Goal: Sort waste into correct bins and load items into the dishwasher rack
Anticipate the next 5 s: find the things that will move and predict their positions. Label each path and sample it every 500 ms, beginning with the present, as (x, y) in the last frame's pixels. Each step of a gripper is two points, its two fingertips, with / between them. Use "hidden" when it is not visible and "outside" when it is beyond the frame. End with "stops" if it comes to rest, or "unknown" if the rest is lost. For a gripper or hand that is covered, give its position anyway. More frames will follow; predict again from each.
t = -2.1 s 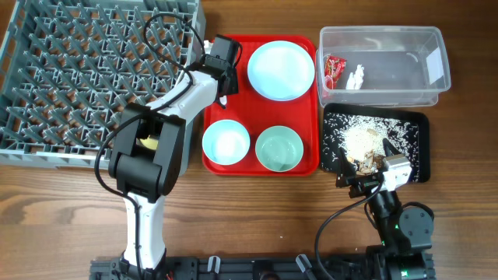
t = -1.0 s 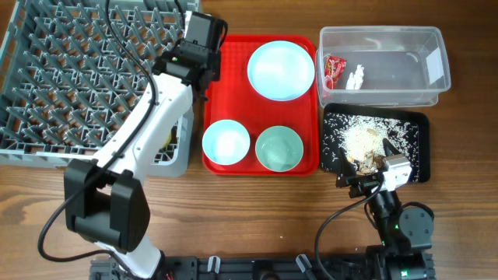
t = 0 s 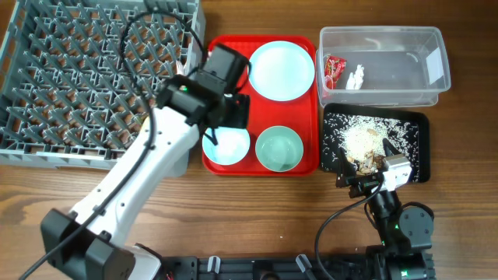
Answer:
green bowl: (279, 149) (280, 149) (282, 149) (275, 139) (215, 86) (141, 31) (140, 31) (158, 31) (164, 32) (151, 32) (149, 35)
robot's left gripper: (213, 111)/(242, 114) (255, 148)/(274, 150) (259, 150)/(266, 150) (259, 151)/(260, 151) (188, 76)/(188, 76) (110, 30)/(110, 30) (132, 34)/(132, 34) (158, 36)/(160, 36) (150, 36)/(150, 36) (128, 33)/(128, 33) (146, 37)/(146, 37)

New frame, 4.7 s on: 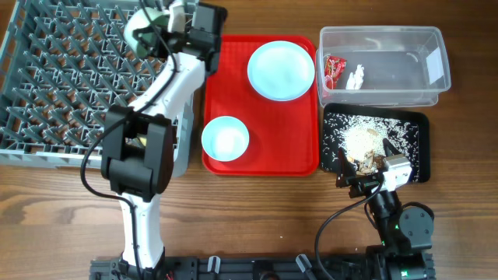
green bowl: (142, 31) (154, 37) (167, 48) (174, 53) stops
light blue bowl: (225, 138) (225, 138) (225, 138) (225, 138) (225, 138) (225, 138) (225, 138) (224, 122) (223, 105) (198, 91) (157, 81)
robot's left gripper: (136, 33)/(136, 33) (146, 45)/(146, 45) (162, 47)/(180, 51) (188, 68)/(214, 72) (213, 130)/(232, 129) (199, 138)/(217, 136) (204, 142)/(214, 141) (224, 141)/(224, 141) (210, 123)/(210, 123) (143, 82)/(143, 82) (122, 77)/(122, 77)

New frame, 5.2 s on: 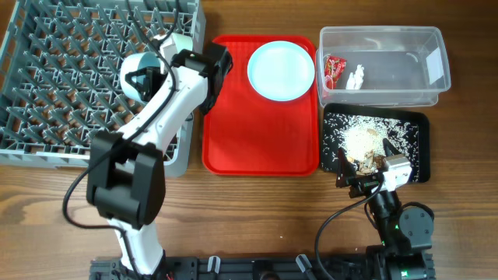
light blue bowl: (140, 76) (136, 77) (142, 81) (158, 90) (165, 94) (166, 95) (166, 95) (166, 95) hidden hidden hidden
light blue plate: (281, 71) (281, 71) (281, 71) (281, 71) (281, 71) (281, 71) (273, 74) (259, 78) (216, 74) (165, 67) (124, 61)
robot's left gripper: (127, 79)/(127, 79) (127, 77)/(127, 77) (128, 81)/(128, 81) (138, 87)/(155, 88) (188, 87)/(219, 85) (253, 78)/(278, 77) (256, 111)/(262, 111) (230, 104)/(230, 104) (115, 51)/(115, 51) (85, 47)/(85, 47) (107, 61)/(107, 61)

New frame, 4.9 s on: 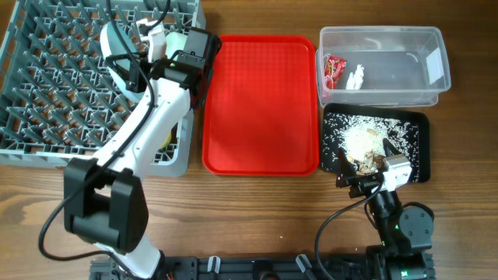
light blue plate: (124, 62) (123, 56) (121, 51) (120, 47) (119, 43) (118, 39) (115, 46) (120, 51) (128, 53) stops
robot's left gripper: (107, 61)/(107, 61) (100, 52)/(100, 52) (108, 41)/(109, 41) (122, 24)/(122, 24) (110, 17)/(110, 17) (99, 18)/(99, 18) (92, 24)/(92, 24) (92, 27)/(100, 32) (111, 2)/(139, 16) (105, 39)/(161, 41) (134, 122)/(190, 144)

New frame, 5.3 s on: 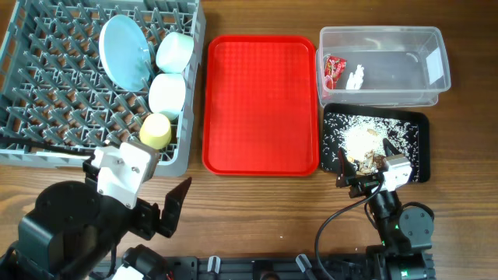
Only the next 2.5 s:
robot's left gripper: (137, 155)/(189, 180) (149, 114)/(199, 134) (151, 138)/(194, 154) (157, 146)/(197, 158) stops

